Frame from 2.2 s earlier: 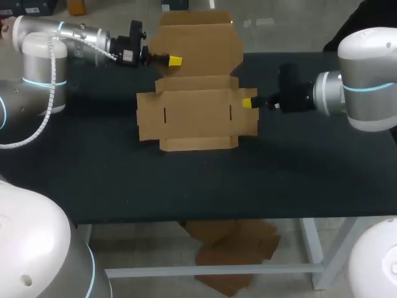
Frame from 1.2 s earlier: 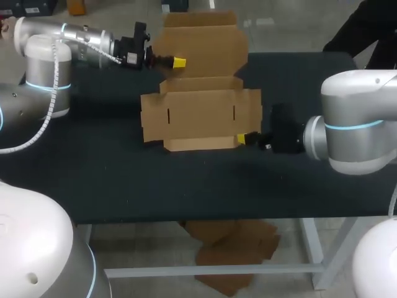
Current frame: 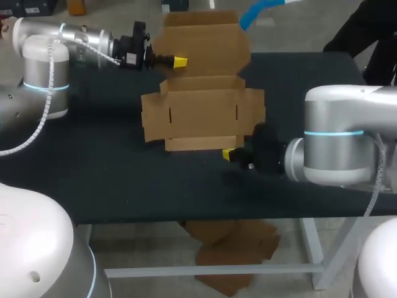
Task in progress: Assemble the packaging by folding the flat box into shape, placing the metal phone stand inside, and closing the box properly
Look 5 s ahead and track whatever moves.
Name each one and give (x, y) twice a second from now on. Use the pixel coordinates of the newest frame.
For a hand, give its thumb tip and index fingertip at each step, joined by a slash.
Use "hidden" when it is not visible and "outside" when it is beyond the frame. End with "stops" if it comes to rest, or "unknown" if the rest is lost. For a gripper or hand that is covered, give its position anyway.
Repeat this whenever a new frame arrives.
brown cardboard box: (203, 86) (207, 78) (210, 79) (204, 82) (204, 82) (205, 83) (205, 85) stops
human hand: outside (355, 4)/(354, 11) (357, 2)/(357, 6) (355, 4)/(354, 9) (355, 4)/(354, 9) (349, 4)/(350, 9) (349, 6)/(351, 11) outside outside outside (394, 27)/(392, 34)
robot's right gripper: (229, 153) (232, 157) (234, 163) (228, 164) (224, 164) (223, 163) (224, 166) (222, 166) (218, 164) (218, 164) (216, 158)

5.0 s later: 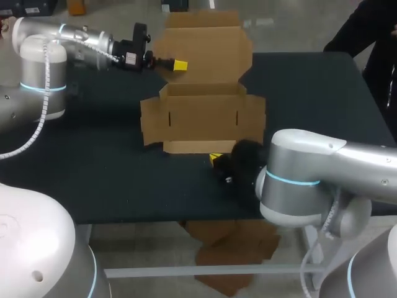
brown cardboard box: (203, 86) (203, 86) (203, 86) (202, 87) (202, 87) (200, 88) (200, 88) (201, 92) (202, 95) (203, 98) (203, 99)
human hand: (394, 27)/(392, 34) (394, 27)/(391, 34) (394, 28)/(392, 34) (395, 29)/(392, 35) (395, 29)/(392, 35) (395, 29)/(392, 35) (395, 29)/(392, 35) (395, 27)/(391, 33) (386, 13)/(383, 19) (390, 15)/(387, 24) (392, 22)/(389, 34)
robot's left gripper: (182, 65) (182, 65) (182, 66) (182, 67) (181, 67) (180, 67) (180, 68) (179, 77) (182, 82) (182, 91) (182, 94)
robot's right gripper: (216, 158) (209, 154) (209, 152) stops

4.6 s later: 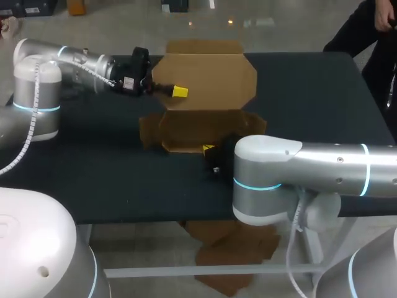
human hand: (393, 19)/(390, 29) (392, 22)/(388, 35) (391, 22)/(388, 34) (391, 22)/(387, 34) (391, 22)/(387, 34) (391, 22)/(387, 35) (391, 22)/(387, 35) (389, 22)/(385, 35) (382, 22)/(375, 33) (374, 22)/(364, 32) (366, 23)/(357, 26)
robot's left gripper: (182, 92) (182, 94) (181, 92) (182, 101) stops
robot's right gripper: (208, 150) (208, 150) (208, 150) (208, 150) (208, 150) (208, 150) (208, 150) (208, 150) (206, 149) (212, 153) (226, 158)

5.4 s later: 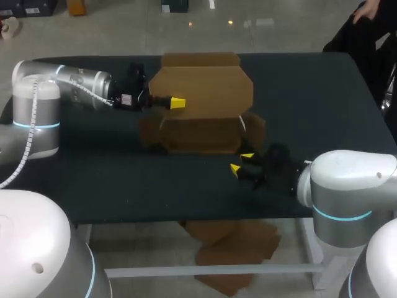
human hand: (363, 17)/(354, 23) (351, 16)/(354, 25) (354, 18)/(359, 27) (355, 20)/(361, 28) (355, 22)/(363, 28) stops
robot's right gripper: (242, 163) (267, 164) (284, 163) (286, 155) (282, 150) (279, 147) (274, 150) (273, 150) (272, 150) (271, 150) (273, 147)

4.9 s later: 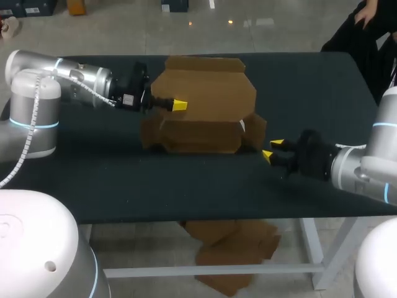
robot's right gripper: (272, 148) (270, 142) (265, 137) (261, 134) (257, 135) (252, 138) (246, 140) (240, 143) (239, 141) (245, 143) (249, 147)

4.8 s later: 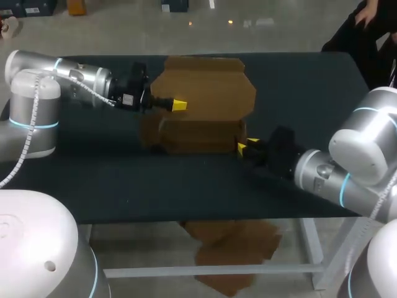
robot's right gripper: (248, 145) (249, 150) (261, 145) (264, 143) (253, 139) (246, 139) (239, 138) (238, 137) (238, 135) (236, 135) (233, 133)

